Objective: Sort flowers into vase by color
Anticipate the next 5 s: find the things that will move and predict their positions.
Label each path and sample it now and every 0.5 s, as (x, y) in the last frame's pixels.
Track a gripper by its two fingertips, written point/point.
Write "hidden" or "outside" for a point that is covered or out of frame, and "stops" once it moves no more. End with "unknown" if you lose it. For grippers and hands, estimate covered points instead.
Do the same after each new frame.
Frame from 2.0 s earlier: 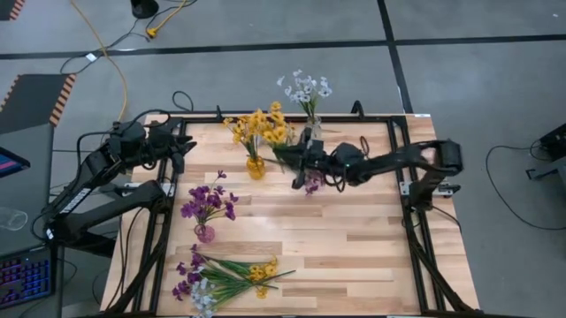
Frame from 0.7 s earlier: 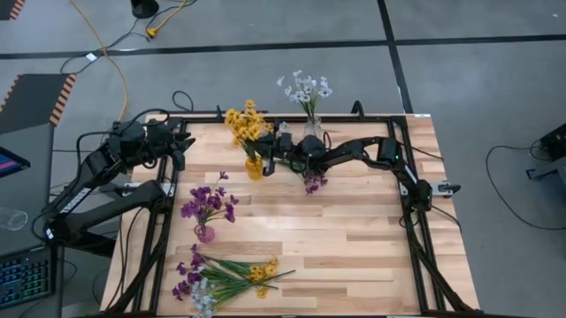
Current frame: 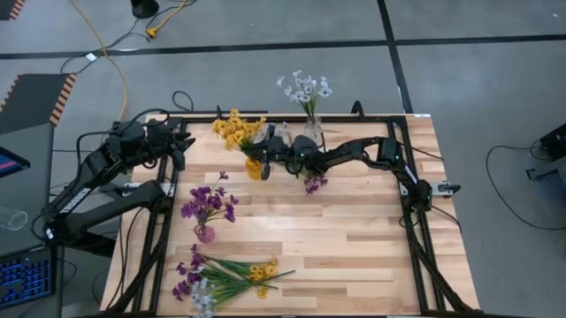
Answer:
yellow flower bunch: (242, 139) (240, 141) (238, 142) (238, 142) (239, 142) (242, 143) (245, 144) (246, 143) (247, 142) (250, 143) (255, 142)
yellow flower bunch: (243, 136) (241, 138) (241, 138) (240, 138) (240, 137) (243, 137) (249, 137) (249, 136) (251, 136) (253, 136) (256, 136)
robot's right gripper: (242, 148)/(242, 147) (241, 152)/(242, 151) (242, 155)/(242, 153) (242, 155)/(242, 152) (241, 160)/(242, 151) (242, 159)/(243, 150) (246, 159)/(248, 150) (247, 157)/(248, 148) (248, 157)/(249, 148) stops

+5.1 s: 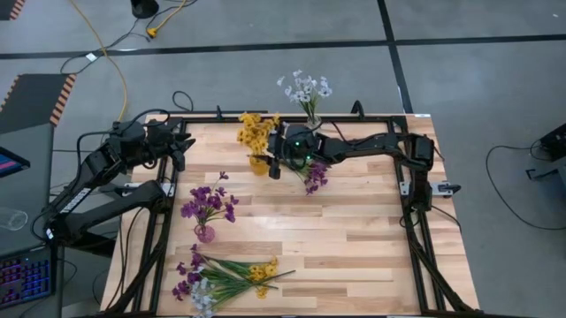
purple flower bunch: (303, 171) (303, 171) (303, 171) (303, 171) (303, 171) (303, 171) (303, 171) (303, 171) (306, 170) (311, 174) (316, 184)
robot's right gripper: (252, 155)/(254, 146) (255, 157)/(256, 147) (256, 158)/(258, 148) (260, 155)/(261, 146) (268, 163)/(268, 153) (285, 171)/(288, 163) (288, 171)/(291, 163) (291, 172)/(294, 164) (294, 170)/(296, 166) (301, 172)/(302, 171) (308, 181)/(308, 180)

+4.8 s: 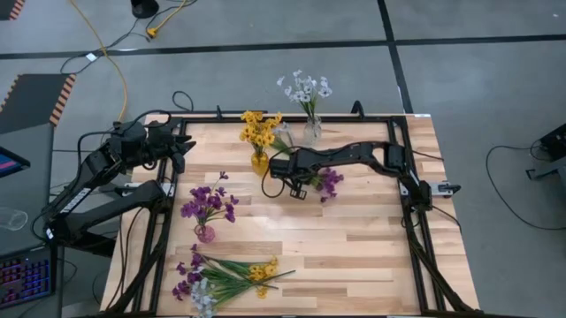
yellow flower bunch: (260, 140) (259, 141) (249, 149) stops
yellow flower bunch: (259, 134) (257, 136) (247, 146) stops
yellow glass vase: (260, 163) (258, 165) (250, 172) stops
purple flower bunch: (315, 178) (317, 193) (315, 204) stops
robot's right gripper: (306, 176)/(306, 176) (308, 191)/(308, 190) (308, 205)/(308, 203) (306, 206)/(305, 204) (306, 203)/(304, 199) (306, 206)/(301, 196) (299, 207)/(296, 197) (293, 215)/(290, 205) (295, 210)/(292, 200) (297, 211)/(294, 202) (300, 209)/(298, 202)

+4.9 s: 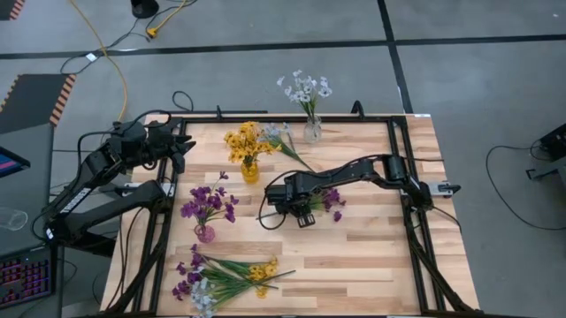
purple flower bunch: (314, 201) (315, 199) (314, 182) (307, 158) (307, 142) (309, 132) (312, 128) (314, 131) (311, 132) stops
robot's left gripper: (192, 138)/(195, 143) (192, 138)/(195, 143) (201, 140)/(202, 146) (204, 143)/(203, 150) (216, 146)/(213, 154) (233, 131)/(231, 139) (262, 131)/(261, 138) (277, 149)/(276, 157) (280, 148)/(279, 155) (286, 156)/(285, 163) (287, 157)/(286, 160)
robot's right gripper: (300, 210)/(297, 201) (300, 206)/(300, 206) (302, 191)/(302, 190) (295, 165)/(295, 165) (290, 151)/(289, 150) (290, 134)/(289, 134) (292, 138)/(291, 138) (294, 142)/(293, 142) (291, 143)/(290, 143) (288, 145)/(287, 145) (287, 146)/(286, 146)

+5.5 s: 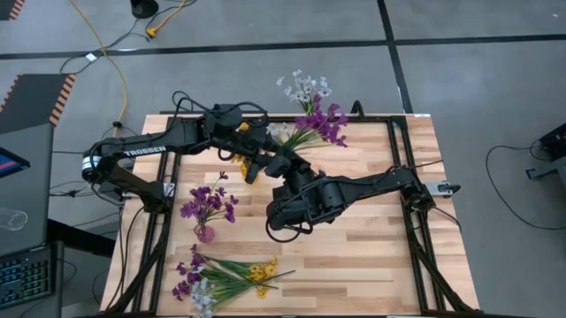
purple flower bunch: (308, 133) (306, 138) (305, 143) (304, 141) (300, 127) (274, 100) (225, 96) (190, 114) (189, 130) (193, 144) (192, 166)
robot's left gripper: (287, 154)/(286, 161) (287, 155)/(286, 162) (286, 159)/(286, 159) (286, 158)/(286, 158) (286, 146)/(286, 146) (275, 120)/(275, 121) (213, 116)/(213, 116) (199, 142)/(199, 143) (195, 158)/(195, 158) (203, 172)/(203, 172) (198, 187)/(198, 187)
robot's right gripper: (287, 147)/(286, 146) (285, 150)/(284, 150) (284, 150)/(283, 150) (285, 150)/(279, 147) (289, 146)/(285, 141) (316, 147)/(318, 137) (334, 141)/(338, 131) (328, 142)/(333, 134) (324, 144)/(328, 136) stops

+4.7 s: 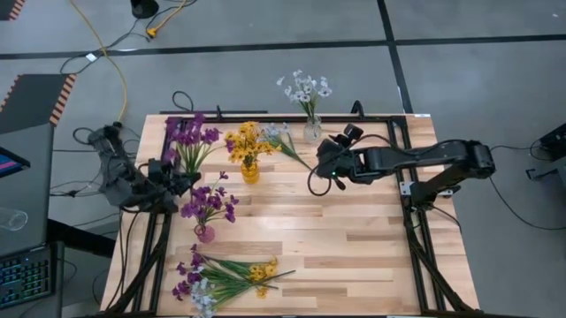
purple flower bunch: (193, 148) (192, 178) (199, 196) (203, 204) (207, 212) (211, 218) (207, 214) (200, 207) (203, 205) (207, 205) (210, 204)
robot's left gripper: (201, 176)/(201, 176) (200, 199)/(200, 199) (205, 205)/(205, 205) (208, 208)/(208, 208) (212, 211)/(212, 211) (215, 218)/(215, 219) (213, 214)/(213, 214) (211, 205)/(211, 205) (213, 208)/(213, 208) (212, 206)/(214, 211) (212, 206)/(214, 214)

